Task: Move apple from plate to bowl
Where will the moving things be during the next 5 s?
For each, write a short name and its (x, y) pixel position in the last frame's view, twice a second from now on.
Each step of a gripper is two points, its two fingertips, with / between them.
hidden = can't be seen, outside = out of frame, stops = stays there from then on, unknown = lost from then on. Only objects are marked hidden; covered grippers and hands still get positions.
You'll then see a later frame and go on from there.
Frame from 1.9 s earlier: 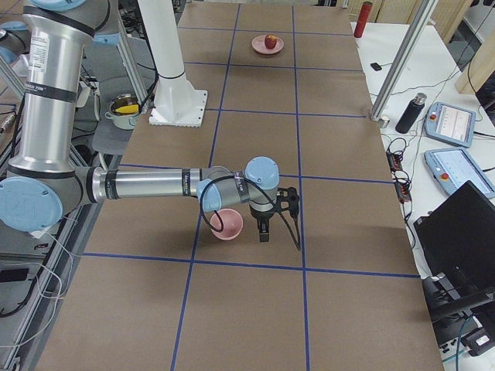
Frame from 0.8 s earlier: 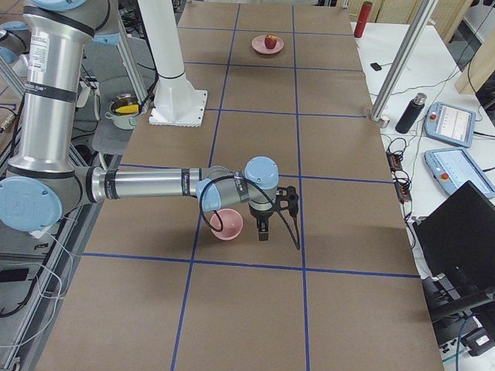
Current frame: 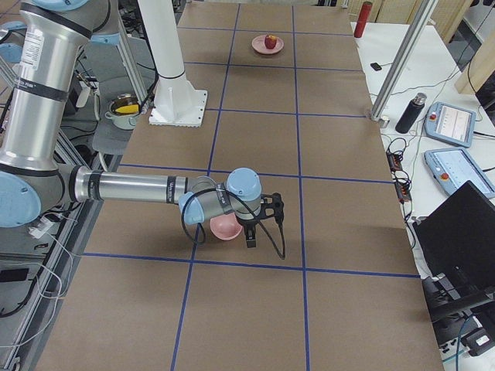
pink bowl: (227, 224) (227, 224) (227, 224) (227, 224) (229, 222) (240, 208) (257, 183) (285, 130) (295, 103) (294, 100) (294, 104)
robot's right gripper: (249, 217)/(251, 241) (235, 217)/(238, 240) (232, 223)/(235, 245) (229, 227)/(233, 249) (229, 236)/(230, 245) (234, 226)/(235, 227) (264, 194)/(264, 195) (288, 136)/(288, 136) (292, 110)/(292, 110) stops

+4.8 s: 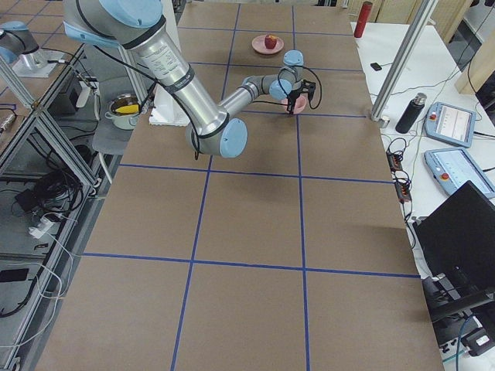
red and yellow apple: (271, 42) (271, 42) (271, 42) (271, 42) (271, 42) (270, 42) (270, 42) (274, 51) (286, 70) (297, 90) hidden
robot's left gripper: outside/(276, 3) outside/(276, 3) (275, 8)/(276, 15) (270, 25)/(270, 32) (270, 32)/(269, 40) (272, 38)/(270, 46) (271, 40)/(270, 47) (270, 40)/(270, 46) (276, 62)/(279, 69) (293, 92)/(298, 100) (291, 100)/(295, 108)
robot's right gripper: (291, 112)/(291, 113) (292, 108)/(290, 115) (299, 105)/(295, 121) (290, 134)/(287, 153) (287, 141)/(284, 160) (287, 142)/(284, 160) (287, 141)/(284, 160) (287, 141)/(284, 160) (286, 144)/(283, 163) (285, 150)/(282, 169) (285, 151)/(282, 169)

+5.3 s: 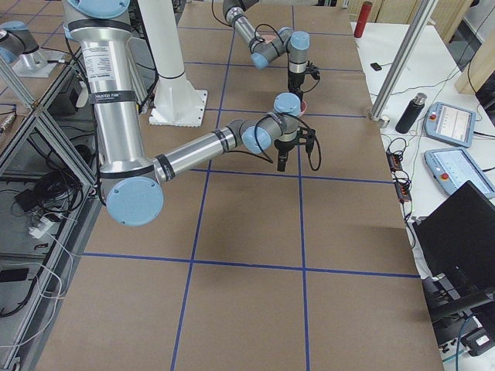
robot's left gripper: (290, 101)/(294, 109) (291, 102)/(295, 110) (292, 101)/(296, 110) (291, 99)/(296, 108) (285, 72)/(288, 79) (283, 33)/(281, 39) (293, 8)/(288, 15) (289, 1)/(282, 10) (284, 1)/(280, 7) outside outside
robot's right gripper: (285, 151)/(282, 170) (285, 151)/(282, 170) (285, 150)/(282, 169) (285, 150)/(282, 169) (287, 162)/(285, 182) (288, 183)/(289, 205) (287, 185)/(289, 208) (284, 195)/(285, 219) (282, 199)/(284, 222) (280, 203)/(282, 226) (276, 207)/(278, 231)

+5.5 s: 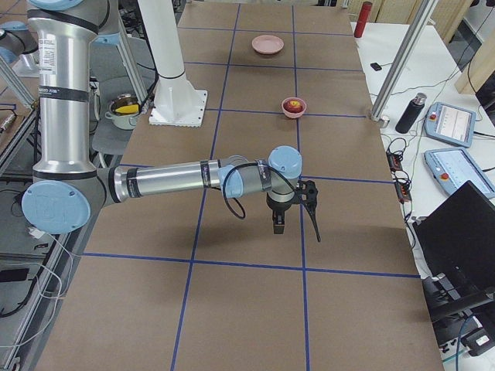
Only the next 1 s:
robot's right gripper: (276, 205)/(277, 229) (269, 211)/(269, 235) (269, 215)/(269, 240)

